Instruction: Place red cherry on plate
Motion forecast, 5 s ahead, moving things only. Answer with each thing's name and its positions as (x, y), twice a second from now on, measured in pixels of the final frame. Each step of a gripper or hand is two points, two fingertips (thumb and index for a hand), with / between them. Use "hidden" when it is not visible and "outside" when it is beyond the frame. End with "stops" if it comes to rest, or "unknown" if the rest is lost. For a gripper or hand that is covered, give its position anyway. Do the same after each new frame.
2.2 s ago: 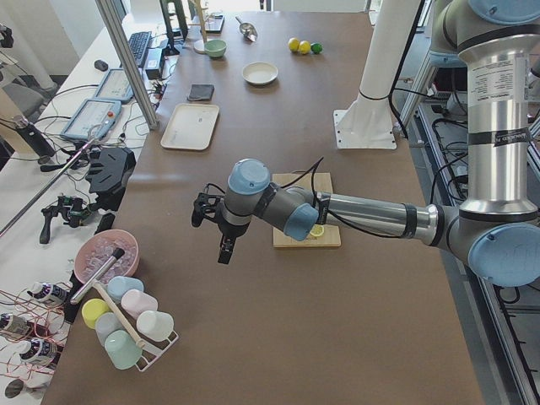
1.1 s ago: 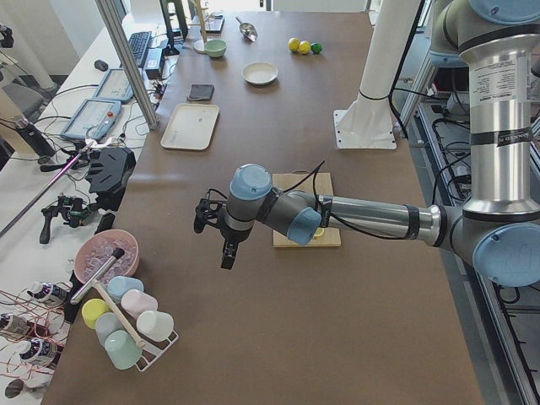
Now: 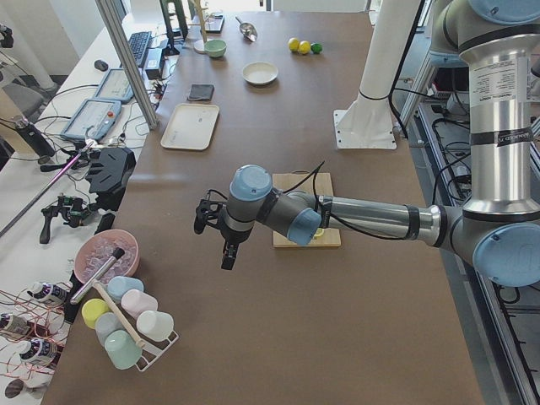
cream round plate: (260, 73) (260, 73) (260, 73) (260, 73) (260, 73) (260, 73) (259, 74) (259, 74) (258, 75) (246, 71) (253, 97)
robot's left gripper: (225, 266)/(230, 239) (226, 267)/(231, 240) (223, 263)/(229, 236) (214, 250)/(223, 225) stops
robot's right gripper: (262, 8)/(263, 2) (262, 8)/(262, 2) (261, 7)/(261, 1) (255, 12)/(253, 6) (252, 32)/(250, 26) (256, 56)/(253, 50) (260, 67)/(257, 61) (258, 70)/(257, 66) (255, 65)/(254, 65) (245, 64)/(245, 63) (248, 91)/(248, 90)

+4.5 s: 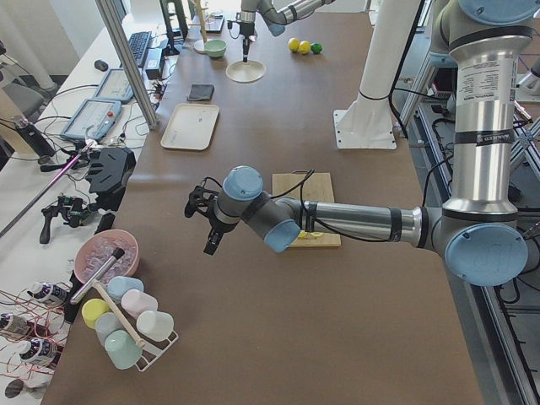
cream round plate: (246, 71) (253, 97) (259, 121) (262, 125) stops
robot's left gripper: (208, 249)/(219, 224) (209, 252)/(220, 226) (211, 254)/(221, 228) (211, 254)/(221, 228) (208, 245)/(216, 219) (223, 219)/(230, 195) (256, 203)/(262, 183) (274, 199)/(280, 180) (282, 203)/(287, 186) (285, 202)/(290, 188) (286, 200)/(289, 192)
robot's right gripper: (245, 64)/(245, 63) (248, 91)/(248, 90) (258, 110)/(258, 110) (262, 114)/(262, 114) (259, 111)/(259, 108) (255, 93)/(257, 86) (250, 79)/(252, 72) (246, 70)/(247, 63) stops

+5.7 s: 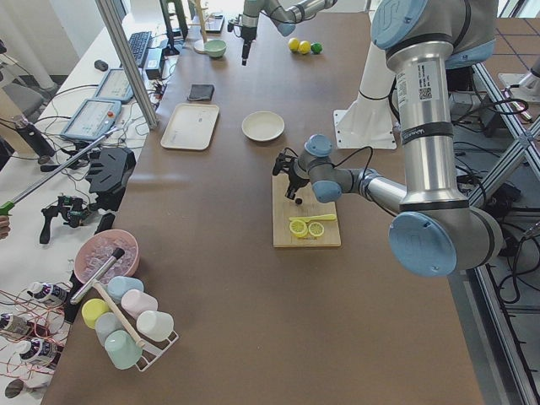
dark red cherry: (299, 201) (296, 192) (286, 165) (276, 137) (270, 124) (270, 127) (270, 130) (270, 130) hidden hidden (270, 130)
human hand: (1, 213)/(8, 219) (1, 217)/(8, 222) outside outside outside outside (106, 132)/(117, 126) (98, 122)/(101, 113) outside outside outside
robot's left gripper: (287, 197)/(287, 196) (286, 191)/(286, 190) (270, 164)/(270, 164) (257, 126)/(258, 126) (264, 117)/(264, 117) (267, 119)/(267, 119) (264, 123)/(265, 121) (255, 123)/(260, 109) (227, 142)/(239, 129) (198, 185)/(210, 168) (196, 234)/(207, 212)
robot's right gripper: (243, 66)/(246, 59) (243, 64)/(245, 58) (243, 59)/(245, 52) (244, 50)/(245, 44) (245, 46)/(246, 39) (245, 44)/(246, 37) (245, 43)/(246, 36) (247, 39)/(248, 32) (258, 25)/(258, 17) (268, 12)/(267, 5) (266, 10)/(265, 3)

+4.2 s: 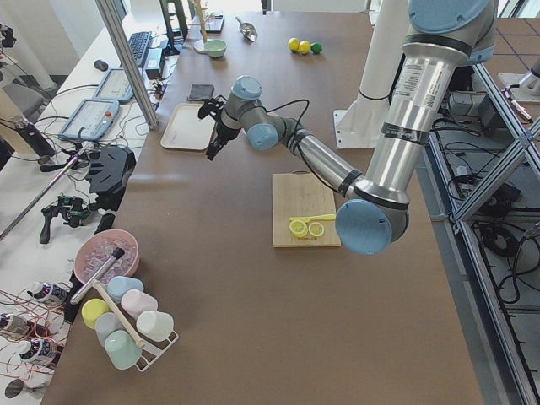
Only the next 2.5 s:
robot's left gripper: (212, 158)/(225, 144) (195, 212)/(206, 193) (198, 247)/(209, 223) (206, 263)/(217, 236) stops
robot's right gripper: (264, 17)/(264, 10) (267, 11)/(267, 3) (263, 9)/(263, 2) (259, 8)/(259, 1) stops

